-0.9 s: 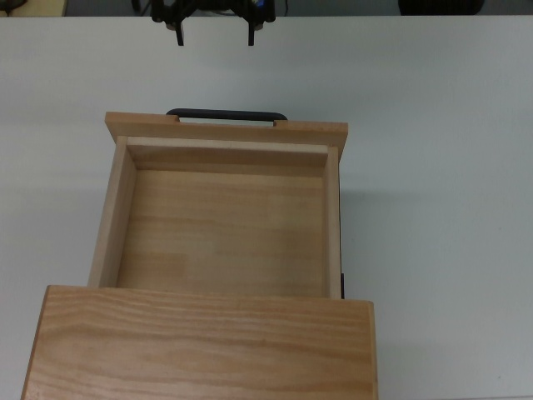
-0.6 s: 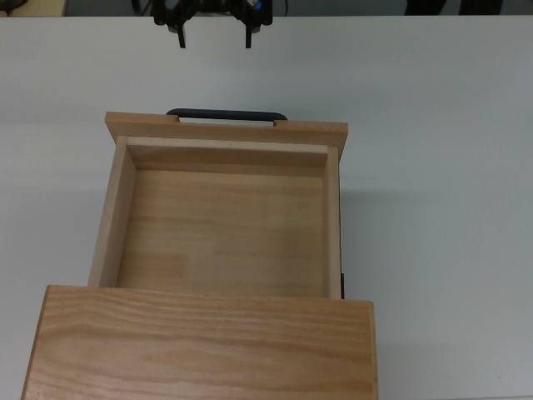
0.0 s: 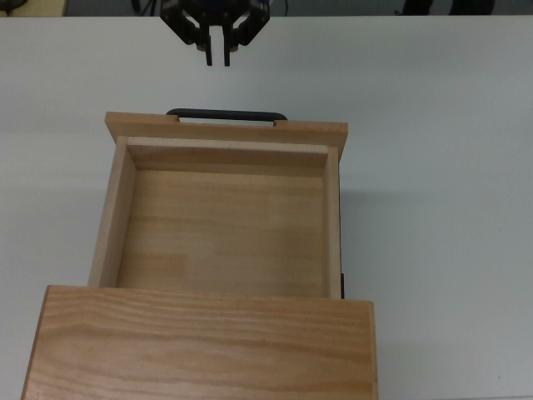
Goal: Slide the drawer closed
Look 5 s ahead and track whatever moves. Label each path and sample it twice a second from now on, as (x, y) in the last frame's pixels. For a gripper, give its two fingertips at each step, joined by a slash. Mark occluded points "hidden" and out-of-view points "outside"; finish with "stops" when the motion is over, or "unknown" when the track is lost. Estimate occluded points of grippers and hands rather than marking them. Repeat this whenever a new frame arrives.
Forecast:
wooden drawer with black handle: (223, 215) (223, 215) (221, 236) (215, 293) (209, 351) (206, 382) stops
black two-finger gripper: (209, 64)/(227, 65) (215, 99)/(221, 100) (209, 146)/(215, 146) (202, 202)/(209, 202) (197, 260)/(204, 260) (195, 290)/(202, 290) (197, 292)/(204, 292) (197, 212)/(203, 212) (195, 117)/(206, 118) (177, 67)/(222, 73) (168, 48)/(236, 58)

